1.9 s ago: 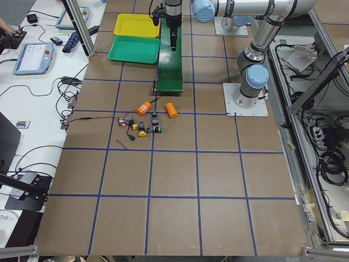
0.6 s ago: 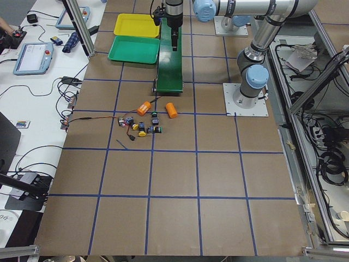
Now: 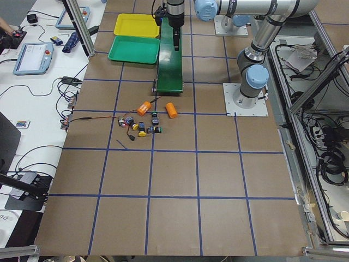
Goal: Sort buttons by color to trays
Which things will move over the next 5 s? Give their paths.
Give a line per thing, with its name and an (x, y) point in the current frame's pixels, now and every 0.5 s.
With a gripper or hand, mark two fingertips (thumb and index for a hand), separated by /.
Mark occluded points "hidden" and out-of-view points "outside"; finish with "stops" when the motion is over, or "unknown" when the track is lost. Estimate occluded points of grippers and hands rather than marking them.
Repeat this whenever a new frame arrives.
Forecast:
orange cylinder with white print: (144, 108) (144, 108) (144, 108) (144, 108) (144, 108) (144, 108) (144, 108) (145, 108) (145, 107) (144, 102) (144, 95)
robot's left gripper: (177, 51)/(177, 40) (176, 52)/(176, 41) (165, 69)/(165, 57) (146, 89)/(151, 77) (138, 106)/(144, 95) (138, 111)/(145, 99) (139, 111)/(146, 100) (140, 112)/(147, 100) (141, 113)/(147, 101) (141, 112)/(146, 101) (140, 100)/(144, 88)

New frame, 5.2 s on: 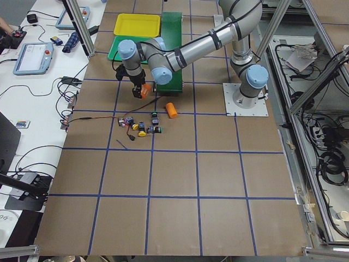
orange cylinder with white print: (145, 91) (153, 87) (161, 83) (170, 79) (170, 78) (170, 77) (169, 75) (169, 74) hidden hidden hidden
human hand: (16, 33)/(15, 36) (16, 33)/(15, 36) (16, 33)/(15, 36) (16, 33)/(15, 36) (16, 33)/(15, 36) (16, 33)/(15, 36) (16, 33)/(15, 36) (15, 33)/(13, 36) (11, 33)/(9, 36) (9, 33)/(6, 36) (10, 33)/(6, 36)
robot's left gripper: (145, 89)/(147, 77) (161, 83)/(161, 72) (168, 85)/(167, 74) (169, 85)/(168, 74) (165, 81)/(164, 69) (156, 83)/(154, 70) (160, 98)/(155, 85) (169, 109)/(164, 97) (173, 112)/(168, 101) (175, 114)/(170, 103) (175, 114)/(170, 104)
robot's right gripper: (165, 2)/outside (165, 2)/outside (162, 0)/outside outside outside outside outside outside stops

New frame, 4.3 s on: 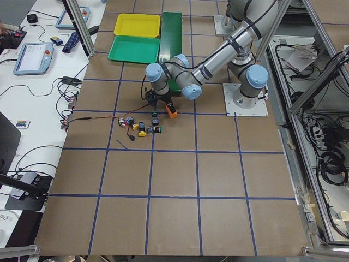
orange cylinder with white print: hidden hidden (170, 64) hidden hidden hidden hidden hidden hidden (170, 55) hidden
plain orange cylinder: (171, 110) (171, 110) (171, 110) (167, 105) (159, 96) (157, 89) (161, 85) (164, 81) (165, 79) (165, 78) hidden
robot's left gripper: (175, 113)/(169, 102) (175, 114)/(170, 103) (175, 115)/(170, 104) (175, 115)/(170, 105) (165, 109)/(162, 98) (156, 86)/(157, 76) (161, 84)/(163, 74) (166, 85)/(167, 75) (165, 83)/(167, 72) (158, 80)/(159, 68) (150, 96)/(154, 83)

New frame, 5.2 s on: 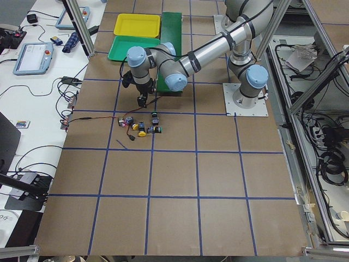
plain orange cylinder: hidden hidden (170, 70) (170, 68) (170, 67) (170, 65) hidden hidden hidden (170, 58) (170, 57)
yellow push button with blue-black body: (131, 123) (131, 123) (131, 123) (131, 119) (131, 116) (135, 110) (149, 96) (159, 86) (164, 83) (168, 80) (170, 79)
robot's left gripper: (146, 106)/(151, 93) (134, 118)/(143, 107) (130, 125)/(140, 114) (130, 126)/(139, 117) (130, 123)/(134, 119) (133, 111)/(135, 107) (151, 95)/(152, 90) (162, 87)/(162, 83) (166, 85)/(166, 81) (168, 84)/(169, 80) (168, 85)/(168, 75)

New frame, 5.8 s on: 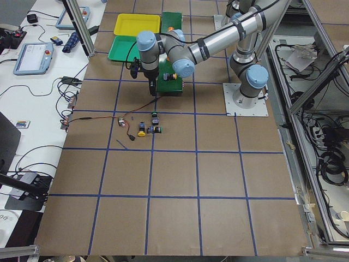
orange cylinder with white print: (170, 33) (170, 32) (170, 31) (170, 29) (171, 28) (171, 26) (171, 25) (171, 24) (171, 22) stops
plain orange cylinder: hidden hidden (171, 51) (171, 49) (171, 48) (171, 47) (171, 45) (171, 43) (171, 42) stops
yellow push button with blue-black body: (170, 76) (170, 74) (170, 72) (170, 71) (170, 69) (170, 68) (170, 66) (170, 64) (170, 63) (170, 61) (170, 60)
robot's left gripper: (155, 94)/(155, 81) (145, 111)/(144, 99) (143, 125)/(139, 113) (141, 129)/(136, 117) (144, 130)/(138, 119) (145, 134)/(138, 123) (146, 135)/(139, 124) (145, 134)/(137, 123) (148, 132)/(140, 121) (150, 132)/(141, 122) (146, 130)/(143, 126)

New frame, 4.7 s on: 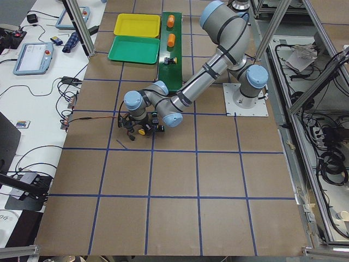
orange cylinder with white print: (171, 21) (171, 20) (171, 18) (171, 17) (171, 16) (171, 14) (171, 13) (171, 12) (171, 11) stops
plain orange cylinder: (171, 40) (171, 39) (171, 37) (171, 35) (171, 34) (172, 32) (172, 31) (172, 30) (172, 28) stops
yellow push button with black body: (145, 129) (141, 128) (146, 111) (153, 92) (159, 80) (163, 79) (165, 78) (166, 76) (166, 75) (166, 73) (166, 71)
robot's left gripper: (150, 132)/(142, 123) (143, 130)/(140, 126) (138, 114)/(136, 110) (150, 90)/(150, 86) (161, 83)/(161, 79) (165, 83)/(165, 78) (170, 83)/(170, 78) (166, 81)/(168, 69) (159, 89)/(158, 76) (158, 106)/(152, 94) (159, 113)/(150, 104)
robot's right gripper: outside outside outside outside outside outside (160, 6)/outside (162, 14)/(162, 6) (165, 29)/(165, 21) (166, 39)/(166, 32) (166, 45)/(165, 38)

